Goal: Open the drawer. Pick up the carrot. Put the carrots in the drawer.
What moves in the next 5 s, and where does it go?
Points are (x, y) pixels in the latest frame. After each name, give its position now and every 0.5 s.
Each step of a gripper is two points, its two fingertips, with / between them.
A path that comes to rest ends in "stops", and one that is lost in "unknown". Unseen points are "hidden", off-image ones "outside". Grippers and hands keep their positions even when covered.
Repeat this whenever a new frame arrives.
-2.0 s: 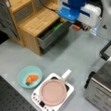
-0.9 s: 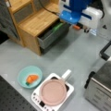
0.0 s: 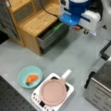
gray fabric drawer: (53, 31) (53, 31) (53, 31) (53, 31) (53, 31) (53, 31) (53, 31) (54, 31) (56, 32) (58, 33) (59, 34)
gripper: (71, 25)/(84, 32) (72, 22)/(84, 28) (68, 22)/(80, 27) (62, 22)/(73, 27) (60, 24)/(71, 29) (59, 27)/(70, 32) (58, 28)/(69, 33) (59, 30)/(71, 35) (63, 32)/(74, 38) (64, 33)/(75, 39) (66, 35)/(78, 41)

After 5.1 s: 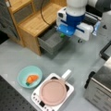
gripper: (67, 35)/(79, 41) (67, 35)/(79, 41) (66, 34)/(78, 41) (64, 32)/(77, 39) (62, 36)/(75, 42) (56, 40)/(69, 47) (49, 45)/(62, 53) (42, 50)/(54, 59) (37, 55)/(49, 63) (35, 60)/(46, 69) (34, 62)/(44, 71)

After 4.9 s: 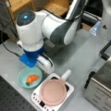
gripper: (34, 62)/(45, 71) (32, 64)/(42, 73) (31, 65)/(40, 74) (30, 66)/(39, 75) (28, 67)/(38, 76) (27, 69)/(36, 78) (26, 70)/(36, 79) (27, 71)/(37, 80) (26, 73)/(36, 81) (26, 74)/(36, 83) (26, 74)/(35, 83)

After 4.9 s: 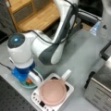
orange toy carrot: (31, 80) (31, 80) (32, 80) (32, 82) (32, 82) (32, 82) (32, 81) (32, 78) (32, 75) (34, 71) (39, 65)
gripper: (26, 74)/(35, 83) (26, 74)/(35, 83) (27, 75)/(36, 84) (31, 80)/(35, 84) (31, 80)/(35, 84) (30, 80)/(35, 84) (30, 79)/(34, 83) (30, 77)/(34, 80) (30, 73)/(35, 77) (33, 69)/(38, 73) (37, 63)/(42, 67)

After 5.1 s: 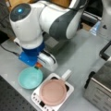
orange toy carrot: (40, 64) (46, 56) (50, 49) (50, 43) (50, 41) (51, 37) (53, 34) (53, 33) (51, 33) (49, 32) (48, 34)
gripper: (38, 62)/(43, 65) (46, 52)/(51, 55) (48, 48)/(53, 51) (48, 41)/(53, 45) (48, 40)/(53, 43) (49, 36)/(54, 39) (52, 33)/(57, 36) (50, 32)/(56, 34) (47, 32)/(54, 33) (46, 32)/(52, 32) (44, 35)/(51, 33)

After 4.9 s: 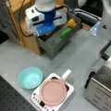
orange toy carrot: (48, 33) (49, 36) (48, 35) (49, 34) (52, 33) (52, 32) (53, 33) (55, 38) stops
gripper: (44, 33)/(51, 32) (45, 39)/(50, 36) (45, 39)/(49, 35) (45, 38)/(49, 34) (49, 36)/(53, 32) (51, 35)/(55, 32) (50, 34)/(54, 31) (48, 37)/(56, 29) (47, 36)/(58, 29) (48, 36)/(61, 30) (53, 39)/(67, 36)

